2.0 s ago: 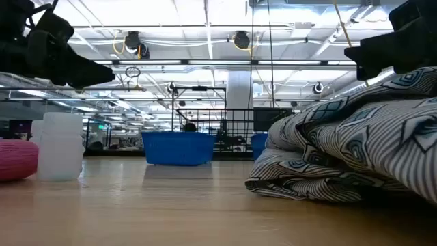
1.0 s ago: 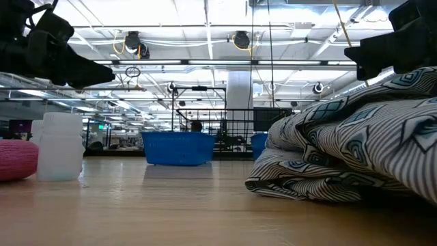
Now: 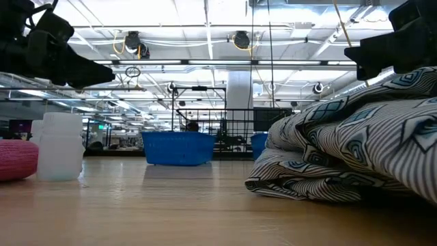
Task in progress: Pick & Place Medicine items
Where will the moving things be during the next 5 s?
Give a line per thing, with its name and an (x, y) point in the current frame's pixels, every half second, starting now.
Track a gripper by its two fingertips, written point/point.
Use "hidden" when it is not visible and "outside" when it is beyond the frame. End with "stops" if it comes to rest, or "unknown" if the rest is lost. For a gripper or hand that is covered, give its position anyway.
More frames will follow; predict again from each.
robot's left gripper: (118, 77)/(113, 72) (118, 77)/(113, 72) (117, 77)/(113, 72) (118, 77)/(113, 72) (117, 77)/(113, 72) (118, 76)/(113, 72) (117, 41)/(110, 23) (120, 38)/(112, 19) (30, 78)/(37, 58) outside outside

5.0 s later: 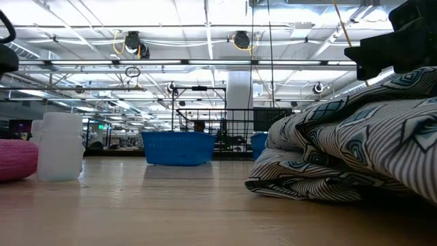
brown yarn spool: hidden hidden hidden (50, 73) (136, 72) hidden hidden hidden hidden hidden hidden
robot's left gripper: outside outside outside (58, 61)/(63, 56) (160, 85)/(163, 81) (172, 129)/(175, 127) (167, 149)/(176, 145) (172, 147)/(182, 143) (179, 144)/(187, 139) (192, 136)/(200, 130) (192, 137)/(206, 126)

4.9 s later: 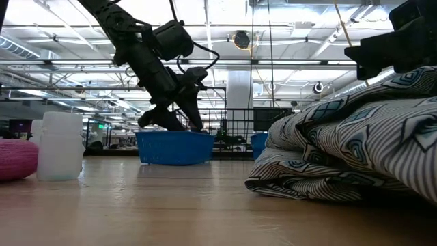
pink yarn spool: (11, 160) (11, 160) (11, 160) (11, 160) (11, 160) (11, 160) (11, 160) (11, 160) (7, 159) (14, 126) (43, 73)
white medicine bottle: (61, 147) (61, 147) (61, 147) (61, 147) (61, 147) (61, 147) (61, 147) (61, 147) (65, 147) (70, 147) (76, 146)
robot's left gripper: (190, 138)/(203, 128) (197, 113)/(208, 94) (118, 105)/(136, 101) (113, 136)/(133, 138) (121, 144)/(141, 145) (99, 111)/(119, 104) outside outside outside outside (38, 73)/(55, 57)

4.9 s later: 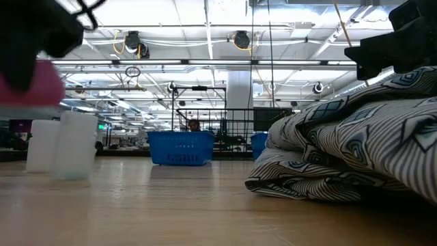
pink yarn spool: (25, 83) (117, 33) (167, 82) (170, 107) (173, 132) (174, 134) (174, 136) stops
robot's left gripper: (1, 95)/(19, 82) (142, 52)/(150, 38) (176, 91)/(183, 83) (180, 129)/(188, 124) (176, 140)/(184, 136) (176, 139)/(184, 136) (173, 141)/(187, 135) (174, 141)/(191, 132) (171, 120)/(186, 112) (184, 115)/(199, 105) (180, 139)/(197, 132)

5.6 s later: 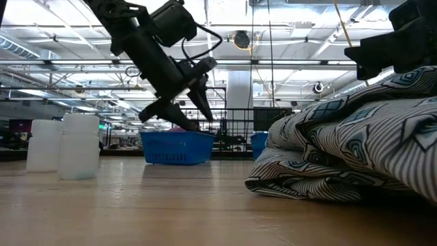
robot's left gripper: (198, 130)/(213, 119) (187, 99)/(202, 94) (179, 143)/(195, 145) (192, 131)/(208, 130) (197, 70)/(209, 61) (169, 14)/outside outside (134, 21)/(127, 8) (124, 34)/(114, 18) (112, 31)/(100, 15) (114, 44)/(103, 29)

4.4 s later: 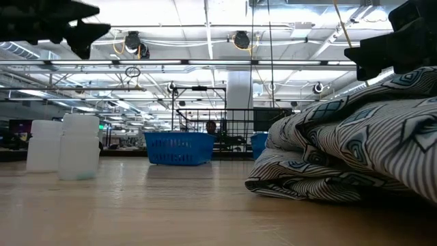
robot's left gripper: (113, 28)/(100, 12) (113, 41)/(102, 26) (115, 50)/(106, 35) (116, 66)/(107, 55) stops
robot's right gripper: (363, 73)/(352, 77) (363, 73)/(352, 77) (363, 72)/(352, 77) (363, 73)/(352, 77) (363, 72)/(352, 77) (363, 73)/(352, 79) (362, 64)/(351, 71) (351, 42)/(343, 53) (345, 52)/(340, 62) (351, 63)/(338, 83) (364, 92)/(351, 119)

